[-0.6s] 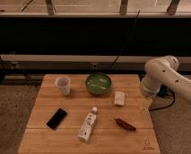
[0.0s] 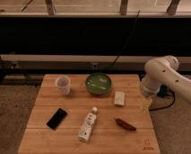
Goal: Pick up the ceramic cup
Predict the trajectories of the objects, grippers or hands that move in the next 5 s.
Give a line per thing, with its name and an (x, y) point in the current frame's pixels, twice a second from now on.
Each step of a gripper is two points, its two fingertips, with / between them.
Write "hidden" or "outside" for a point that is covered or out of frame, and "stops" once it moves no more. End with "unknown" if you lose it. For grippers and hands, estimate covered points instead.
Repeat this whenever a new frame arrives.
robot's right gripper: (142, 112)/(137, 92) (142, 112)/(137, 92) (142, 112)/(137, 92) (132, 102)/(126, 83) (124, 98)/(117, 80) (116, 95)/(108, 77) (108, 92)/(98, 75) (101, 91)/(90, 75) (95, 91)/(84, 75) (88, 90)/(76, 76) (82, 90)/(70, 76)

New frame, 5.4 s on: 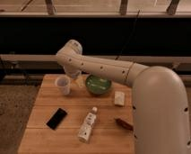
robot's right gripper: (81, 89)/(68, 75) (78, 88)/(65, 76) (77, 88)/(64, 75) (76, 88)/(63, 76) (75, 89)/(62, 78) (74, 93)/(61, 81) (76, 96)/(63, 84) (76, 96)/(62, 86) (76, 96)/(62, 87) (74, 95)/(66, 90) (74, 93)/(69, 90)

